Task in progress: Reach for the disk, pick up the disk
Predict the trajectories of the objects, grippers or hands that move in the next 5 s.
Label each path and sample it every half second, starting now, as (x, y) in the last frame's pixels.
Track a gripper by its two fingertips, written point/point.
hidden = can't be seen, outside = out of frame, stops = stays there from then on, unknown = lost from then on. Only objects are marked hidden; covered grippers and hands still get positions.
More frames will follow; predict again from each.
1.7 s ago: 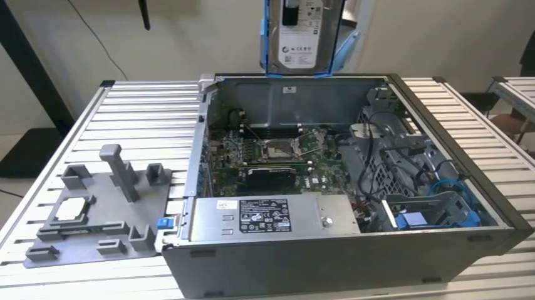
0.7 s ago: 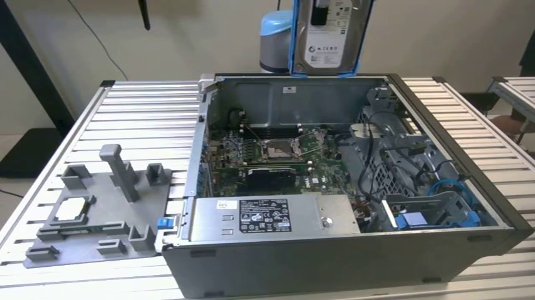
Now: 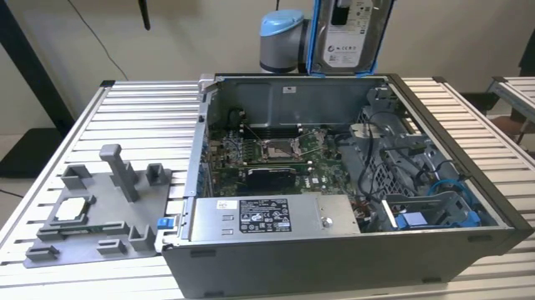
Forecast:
hard disk in blue caddy: (349, 20) (361, 21) (369, 22) (375, 25) (382, 28) (389, 32) (397, 36) (407, 41) (417, 45) (428, 51) (438, 57)
gripper: (352, 29)/(352, 29) (363, 29)/(363, 29) (369, 31)/(369, 31) (376, 34)/(376, 34) (381, 38)/(381, 38) (388, 43)/(388, 43) (397, 48)/(397, 48) (407, 53)/(407, 53) (416, 59)/(416, 59) (426, 65)/(426, 65) (437, 71)/(437, 71)

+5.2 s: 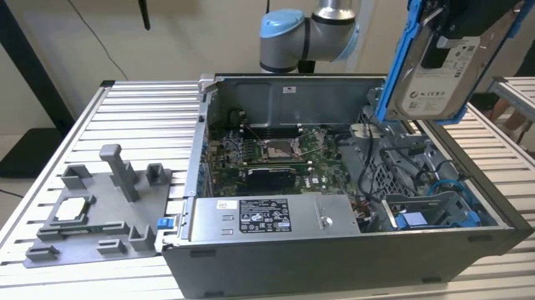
hard disk in blue caddy: (442, 60) (452, 70) (462, 80) (471, 93) (479, 104) (480, 108) (482, 112) (479, 115) (477, 119) (474, 123) (470, 130)
gripper: (441, 74)/(441, 74) (450, 83)/(450, 83) (460, 93)/(460, 93) (470, 105)/(470, 105) (476, 116)/(476, 116) (478, 121)/(478, 121) (478, 121)/(478, 121) (477, 122)/(477, 122) (474, 127)/(474, 127) (471, 131)/(471, 131) (468, 137)/(468, 137)

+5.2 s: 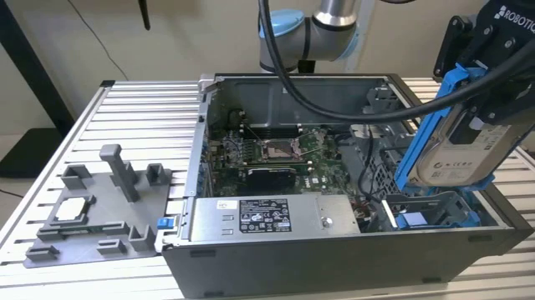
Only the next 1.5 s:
hard disk in blue caddy: (468, 133) (468, 138) (470, 144) (472, 146)
gripper: (467, 139)/(467, 139) (465, 145)/(465, 145) (469, 148)/(469, 148) (471, 149)/(471, 149)

